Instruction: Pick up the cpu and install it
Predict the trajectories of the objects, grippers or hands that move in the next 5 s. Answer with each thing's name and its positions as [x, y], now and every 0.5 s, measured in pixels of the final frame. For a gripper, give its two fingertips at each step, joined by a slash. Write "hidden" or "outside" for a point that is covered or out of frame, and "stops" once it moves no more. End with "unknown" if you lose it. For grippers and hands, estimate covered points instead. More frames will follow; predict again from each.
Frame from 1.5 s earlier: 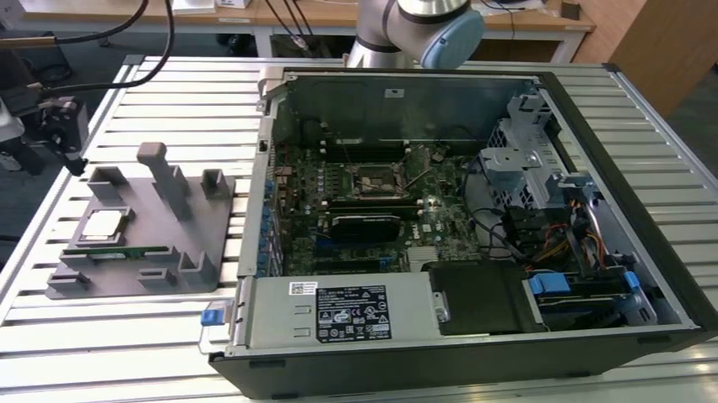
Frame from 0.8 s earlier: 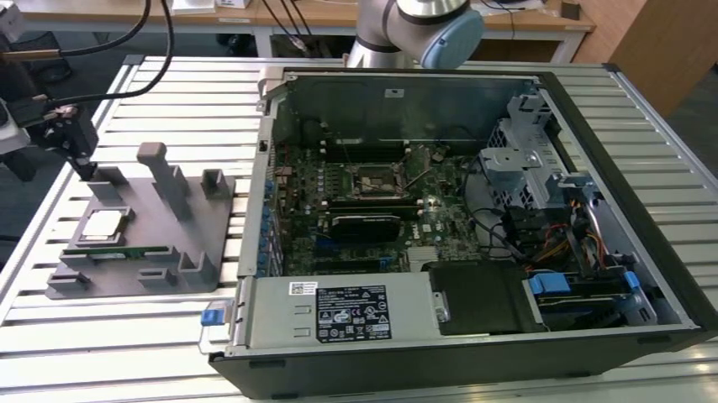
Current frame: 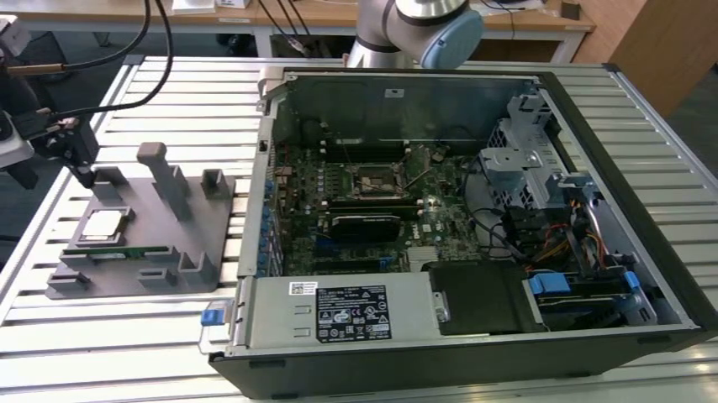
gripper: [99, 204]/[50, 208] [101, 207]/[52, 210] [102, 208]/[53, 211] [102, 208]/[53, 211] [103, 209]/[54, 212] [103, 210]/[55, 213] [104, 210]/[55, 213] [104, 211]/[56, 214] [105, 211]/[57, 214] [106, 213]/[58, 216] [111, 216]/[64, 220]

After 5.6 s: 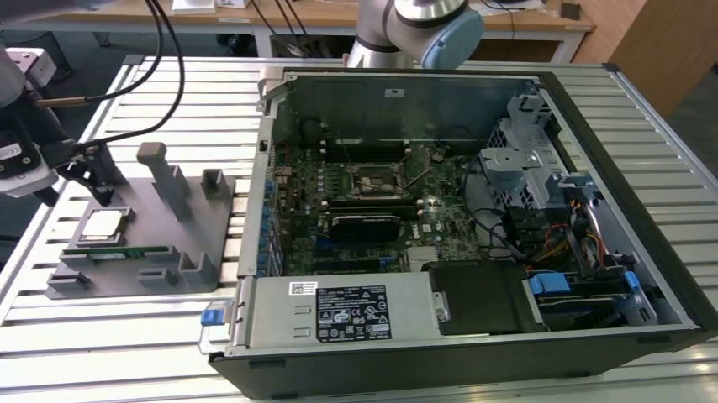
gripper: [115, 220]/[69, 223] [117, 223]/[72, 226] [120, 226]/[75, 229] [123, 230]/[79, 232] [126, 233]/[82, 236] [128, 235]/[84, 238] [129, 237]/[86, 239] [130, 239]/[88, 241] [132, 240]/[89, 243] stops

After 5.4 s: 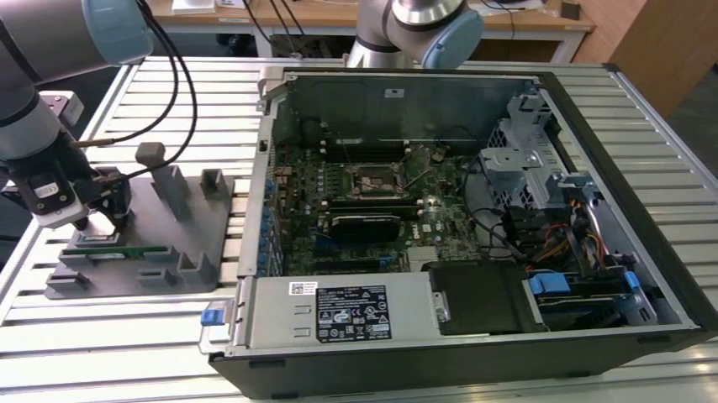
silver square CPU chip: [102, 225] [102, 225] [102, 225] [102, 225] [102, 225] [101, 224] [98, 222] [95, 218] [94, 217] stops

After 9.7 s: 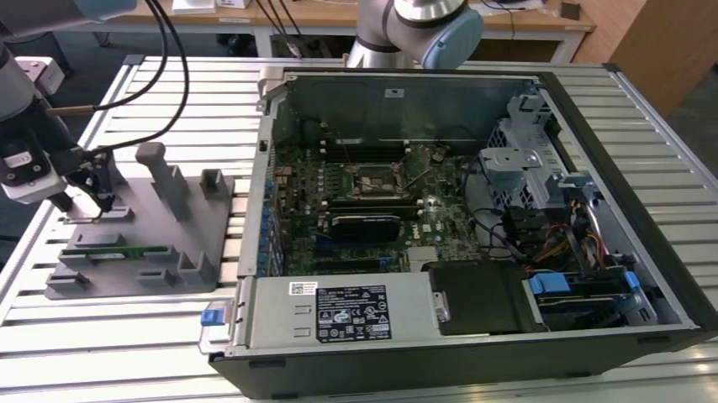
silver square CPU chip: [83, 205] [82, 204] [81, 203] [80, 202] [79, 201] [78, 200] [77, 198] [75, 197] stops
gripper: [115, 226]/[82, 228] [114, 225]/[81, 227] [113, 224]/[80, 226] [113, 223]/[79, 225] [112, 222]/[78, 224] [110, 220]/[77, 222] [109, 219]/[75, 221] [108, 218]/[74, 220] stops

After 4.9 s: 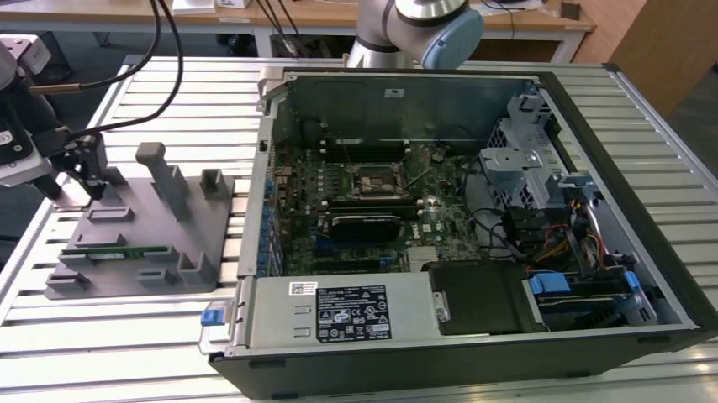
silver square CPU chip: [73, 194] [72, 193] [71, 192] [71, 191] [69, 190] [67, 188] [64, 186] [62, 183] [59, 181] stops
gripper: [106, 215]/[71, 217] [105, 214]/[70, 216] [104, 213]/[70, 215] [103, 212]/[69, 214] [103, 211]/[68, 213] [101, 209]/[65, 210] [98, 206]/[62, 207] [96, 203]/[60, 205] [94, 201]/[58, 203] [93, 199]/[56, 201] [91, 197]/[54, 198]

